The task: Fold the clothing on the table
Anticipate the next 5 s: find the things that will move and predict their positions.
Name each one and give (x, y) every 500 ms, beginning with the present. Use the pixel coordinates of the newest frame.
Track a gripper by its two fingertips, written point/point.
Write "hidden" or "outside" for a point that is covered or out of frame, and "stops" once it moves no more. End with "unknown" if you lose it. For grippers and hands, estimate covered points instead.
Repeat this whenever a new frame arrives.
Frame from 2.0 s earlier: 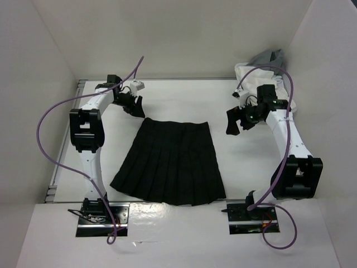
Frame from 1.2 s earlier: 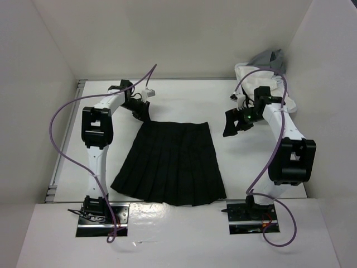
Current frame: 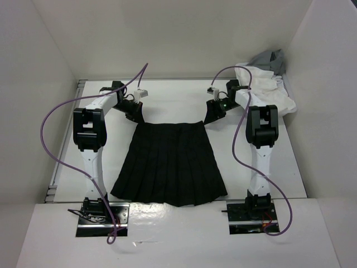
black pleated skirt: (170, 166) (170, 166) (170, 166) (167, 161) (165, 160) (165, 159) (165, 159) (165, 159) (166, 160) (167, 158) (167, 153)
robot's left gripper: (144, 124)/(144, 124) (144, 124)/(144, 124) (144, 124)/(144, 124) (137, 119)/(137, 119) (136, 118)/(137, 118) (129, 114)/(135, 115) (126, 125)/(132, 125) (129, 122)/(134, 122) (136, 124)/(136, 124) stops
robot's right gripper: (204, 124)/(209, 122) (199, 125)/(203, 123) (200, 125)/(200, 125) (202, 123)/(202, 123) (204, 119)/(206, 118) (204, 117)/(211, 115) (205, 118)/(212, 115) (205, 118)/(212, 116) (205, 118)/(211, 115) (201, 121)/(207, 120) (197, 120)/(201, 120)

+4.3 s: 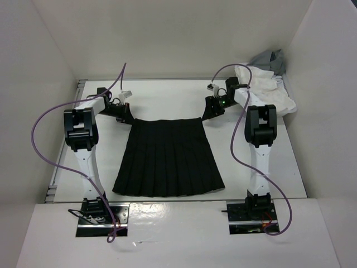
black pleated skirt: (167, 160) (167, 155) (167, 149) (167, 142) (170, 128) (172, 119) (170, 131) (175, 136) (183, 142) (185, 157) (185, 166)
robot's left gripper: (137, 124)/(137, 124) (137, 124)/(137, 124) (137, 124)/(137, 124) (138, 102)/(138, 102) (138, 92)/(138, 92) (133, 93)/(133, 93) (134, 110)/(134, 110) (140, 115)/(140, 115) (152, 139)/(152, 139) (154, 154)/(154, 155) (149, 161)/(150, 165)
robot's right gripper: (202, 120)/(208, 118) (200, 120)/(204, 120) (197, 123)/(197, 123) (198, 103)/(198, 103) (202, 92)/(202, 92) (201, 81)/(201, 81) (204, 111)/(204, 111) (207, 107)/(207, 107) (211, 108)/(211, 108) (218, 125)/(218, 125) (209, 163)/(211, 155)

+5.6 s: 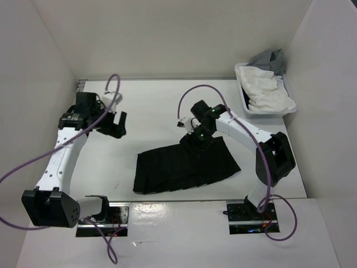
black pleated skirt: (185, 166) (185, 166) (184, 162) (174, 146) (170, 135) (170, 135) (170, 135) (170, 135) stops
robot's left gripper: (109, 125)/(126, 132) (82, 136)/(102, 135) (78, 137)/(98, 134) (79, 137)/(98, 134) (89, 135)/(107, 135) (116, 129)/(125, 133) (122, 122)/(131, 127) (128, 126)/(135, 131) (132, 136)/(132, 136) (132, 139)/(133, 139) (132, 141)/(132, 141)
robot's right gripper: (192, 162)/(201, 151) (187, 167)/(200, 157) (183, 162)/(198, 154) (170, 136)/(185, 129) (167, 130)/(182, 124) (187, 115)/(201, 105) (209, 129)/(223, 120) (211, 127)/(225, 119) (211, 129)/(225, 121) (213, 134)/(225, 130) (209, 129)/(220, 125)

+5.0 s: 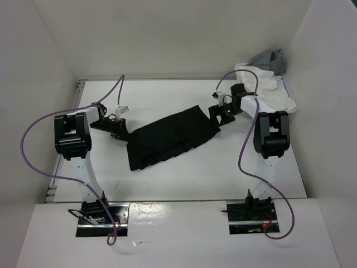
black pleated skirt: (171, 137) (171, 137) (170, 137) (170, 138) (169, 138) (172, 133) (175, 129) (167, 133) (162, 135) (159, 137) (157, 138)
robot's left gripper: (132, 141)/(132, 141) (131, 141)/(132, 141) (131, 141)/(132, 141) (131, 141)/(132, 141) (131, 141)/(132, 141) (131, 141)/(132, 141) (135, 137)/(135, 137) (137, 134)/(137, 134) stops
robot's right gripper: (209, 129)/(220, 125) (207, 125)/(217, 121) (203, 127)/(209, 124) (203, 127)/(207, 126) (200, 128)/(203, 127) (202, 129)/(202, 129) (207, 115)/(207, 115) (187, 114)/(187, 114) (160, 118)/(160, 118) (149, 133)/(149, 133) (146, 135)/(146, 135)

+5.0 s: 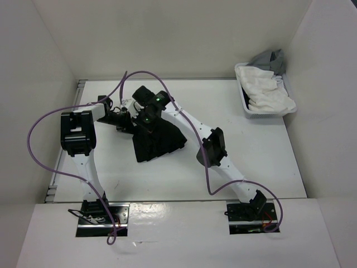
robot's left gripper: (138, 134)/(138, 133) (138, 133)/(138, 133) (134, 134)/(138, 134) (105, 138)/(113, 137) (136, 110)/(140, 115) (143, 132)/(145, 133) (141, 140)/(143, 139) (137, 114)/(141, 117) (98, 117)/(113, 121) (80, 138)/(99, 136) (78, 137)/(97, 135)
robot's right gripper: (145, 135)/(145, 135) (132, 145)/(137, 132) (140, 134)/(146, 117) (163, 128)/(171, 114) (213, 125)/(226, 116) (220, 127)/(235, 119) (220, 130)/(234, 122) (218, 130)/(232, 122) (218, 131)/(232, 123) (260, 129)/(281, 131) (263, 129)/(284, 131)

